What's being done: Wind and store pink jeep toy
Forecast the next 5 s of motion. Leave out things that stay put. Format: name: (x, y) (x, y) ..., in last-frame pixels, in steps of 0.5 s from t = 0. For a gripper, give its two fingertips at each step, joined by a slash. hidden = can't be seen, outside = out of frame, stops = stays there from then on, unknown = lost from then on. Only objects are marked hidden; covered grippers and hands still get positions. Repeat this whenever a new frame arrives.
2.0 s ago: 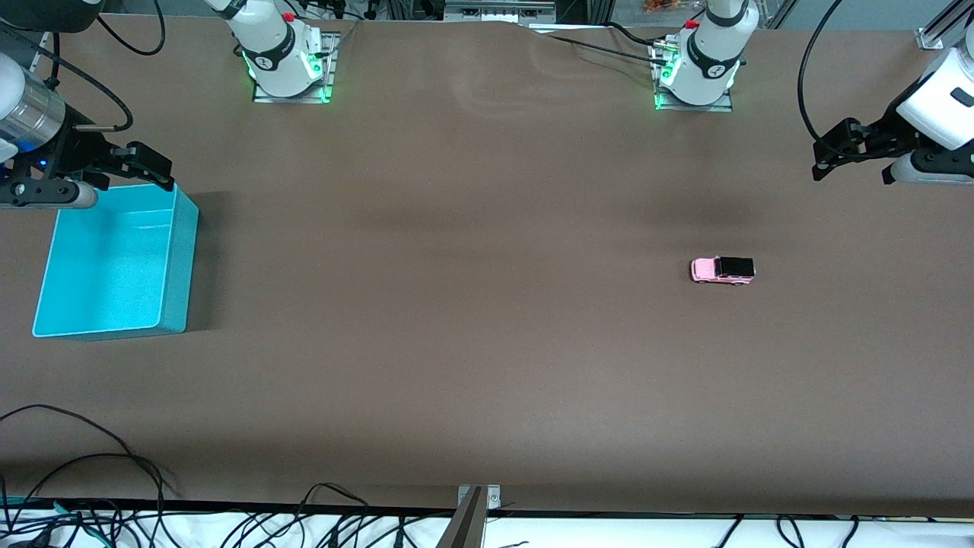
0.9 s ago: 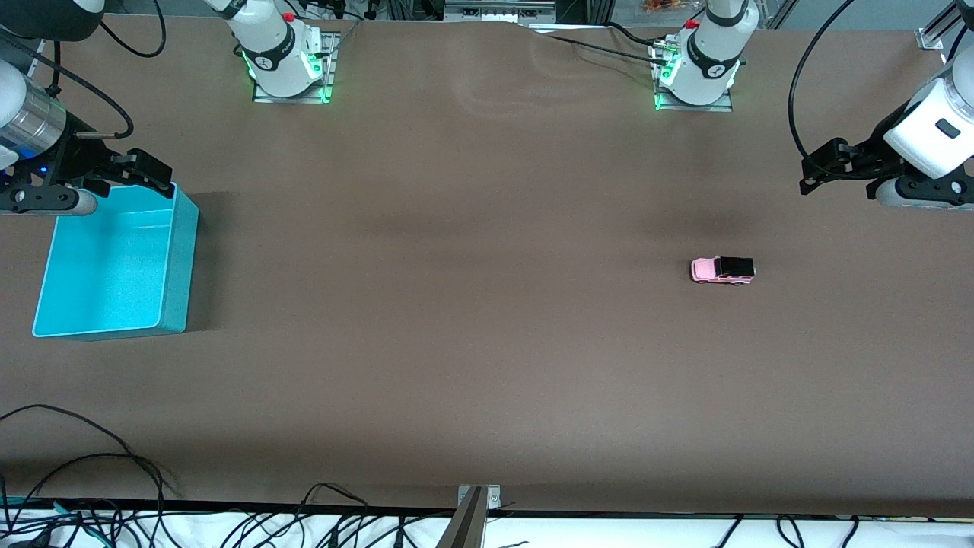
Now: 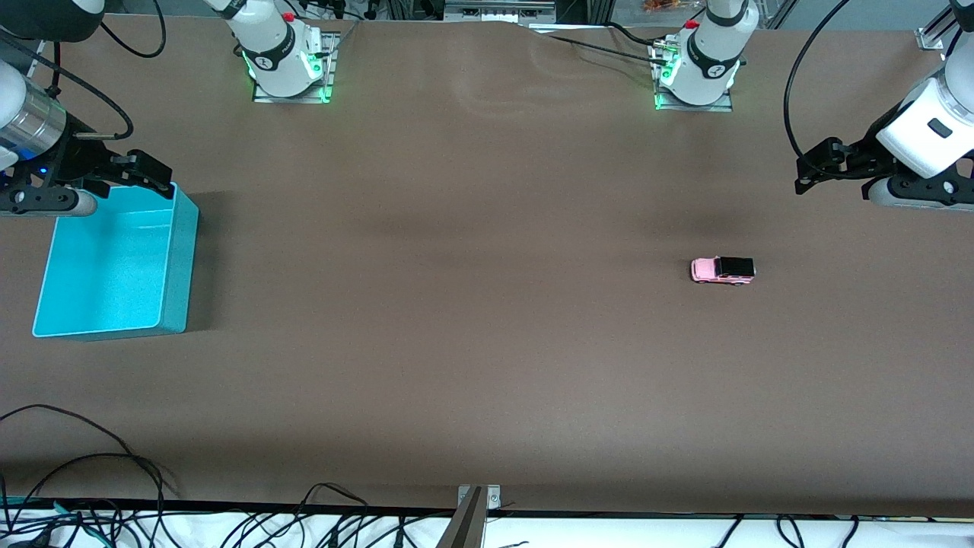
robot's left gripper: (800, 187)/(861, 193) (800, 187)/(861, 193) (800, 187)/(861, 193) (800, 187)/(861, 193) (800, 187)/(861, 193) (800, 187)/(861, 193) (791, 190)/(851, 196) (777, 194)/(836, 201) (776, 198)/(834, 205) (764, 218)/(815, 234) (755, 233)/(790, 265)

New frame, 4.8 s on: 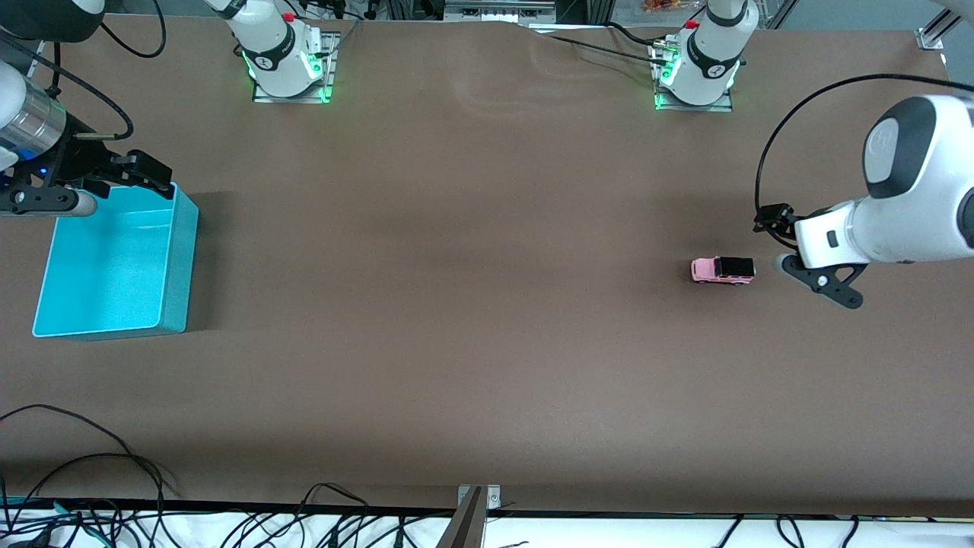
robot's left gripper: (760, 226)/(802, 251) (758, 243)/(781, 283) (739, 249)/(748, 290) (734, 249)/(739, 289) (733, 257)/(734, 295) (726, 251)/(727, 289) (722, 259)/(722, 281) stops

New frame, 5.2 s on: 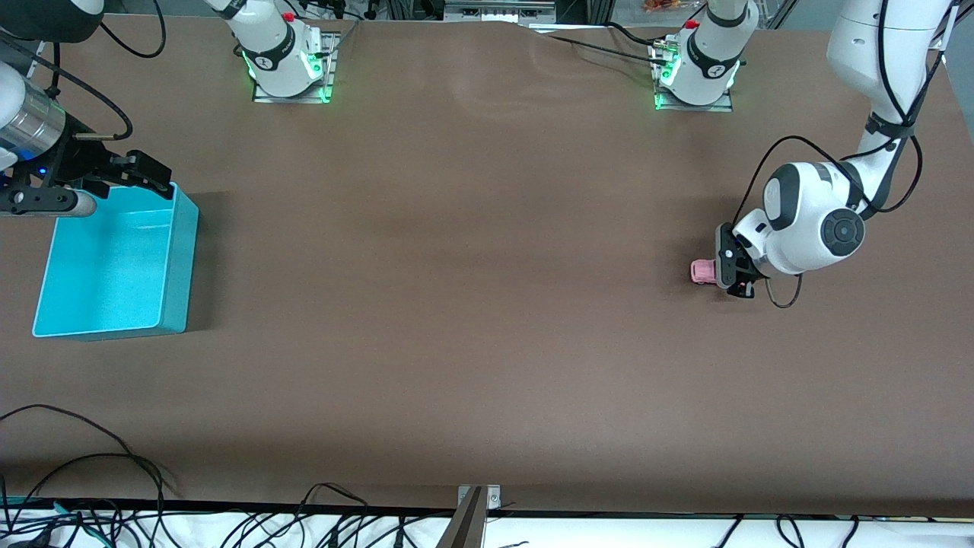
pink toy jeep: (723, 271) (743, 272) (782, 276) (821, 279) (844, 280) (855, 281) (867, 282) stops
robot's left gripper: (721, 262)/(721, 283) (742, 263)/(742, 284) (788, 267)/(789, 288) (820, 270)/(821, 290) (850, 272)/(852, 292) (862, 272)/(865, 293) (868, 272)/(871, 292) stops

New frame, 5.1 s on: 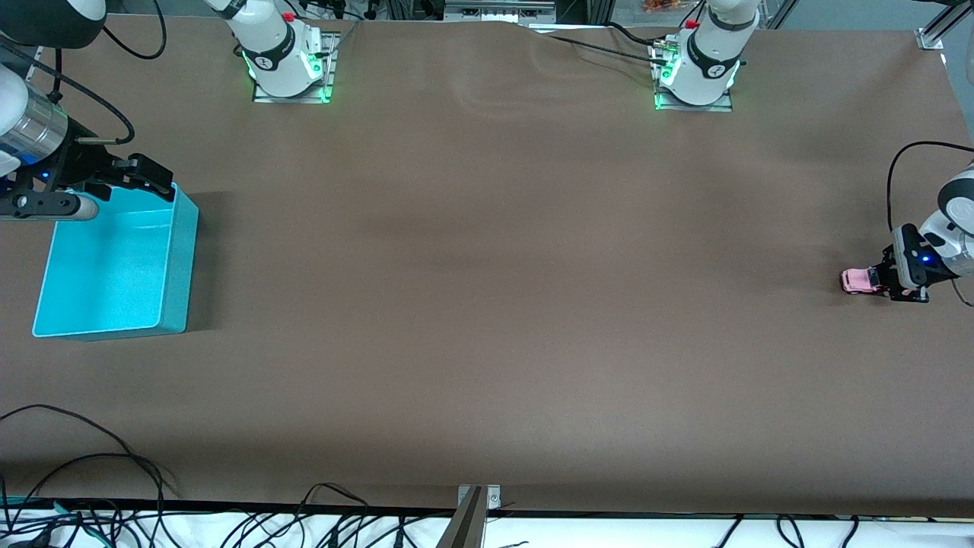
pink toy jeep: (874, 282) (875, 280) (829, 278) (783, 277) (712, 274) (541, 266) (330, 252) (260, 245) (229, 241) (216, 239) (216, 239)
robot's left gripper: (872, 272)/(876, 293) (865, 266)/(870, 296) (868, 263)/(874, 299) (879, 261)/(886, 298) (891, 261)/(901, 299) (909, 275)/(923, 316) (919, 281)/(944, 326) (914, 281)/(951, 327) (905, 284)/(948, 328) (880, 274)/(941, 299) (828, 221)/(885, 231)

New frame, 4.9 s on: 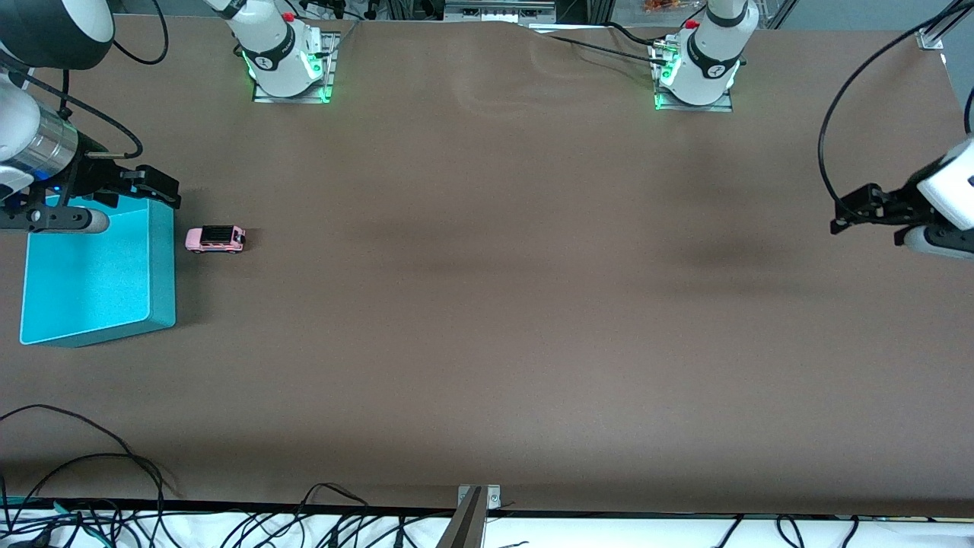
pink toy jeep: (216, 239) (216, 239) (216, 239) (216, 239) (216, 239) (216, 239) (214, 239) (208, 240) (207, 247) (199, 251) (195, 242)
robot's left gripper: (835, 228)/(893, 239) (824, 214)/(882, 222) (811, 207)/(870, 215) (807, 201)/(865, 209) (819, 203)/(879, 211) stops
robot's right gripper: (119, 202)/(175, 203) (126, 208)/(182, 209) (172, 229)/(220, 229) (202, 229)/(244, 230) (188, 212)/(225, 224) (203, 213)/(221, 242) (209, 225)/(214, 258) (211, 229)/(213, 261) (213, 238)/(214, 257) (206, 243)/(207, 261) (200, 231)/(206, 250)

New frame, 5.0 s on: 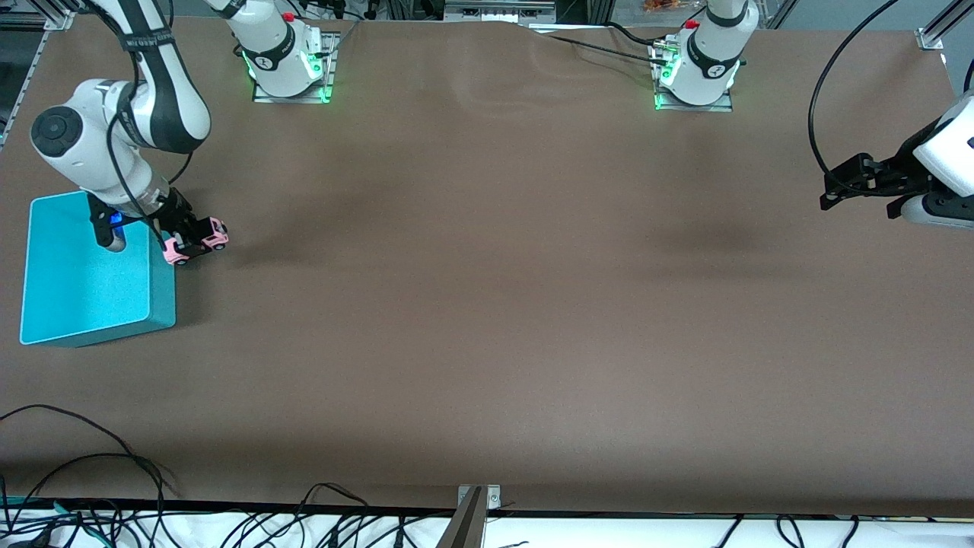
pink toy jeep: (195, 242) (177, 236) (129, 230) (104, 227) (116, 233) (140, 243) (150, 245) (140, 240) stops
turquoise plastic bin: (100, 265) (100, 265) (100, 265) (100, 265) (100, 265) (111, 261) (123, 258) stops
robot's left gripper: (825, 203)/(886, 211) (826, 203)/(888, 211) (829, 203)/(891, 211) (830, 203)/(892, 211) (830, 203)/(892, 211) (830, 203)/(892, 211) (830, 203)/(892, 211) (830, 203)/(892, 211) (834, 203)/(896, 211) (851, 204)/(914, 210) (855, 204)/(918, 210)
robot's right gripper: (200, 231)/(205, 250) (177, 224)/(193, 238) (122, 220)/(145, 228) (85, 214)/(113, 216) (110, 226)/(135, 226) (139, 237)/(164, 240) (152, 239)/(176, 241) (123, 226)/(148, 229) (128, 231)/(151, 234) (123, 230)/(161, 235) (101, 224)/(147, 228)

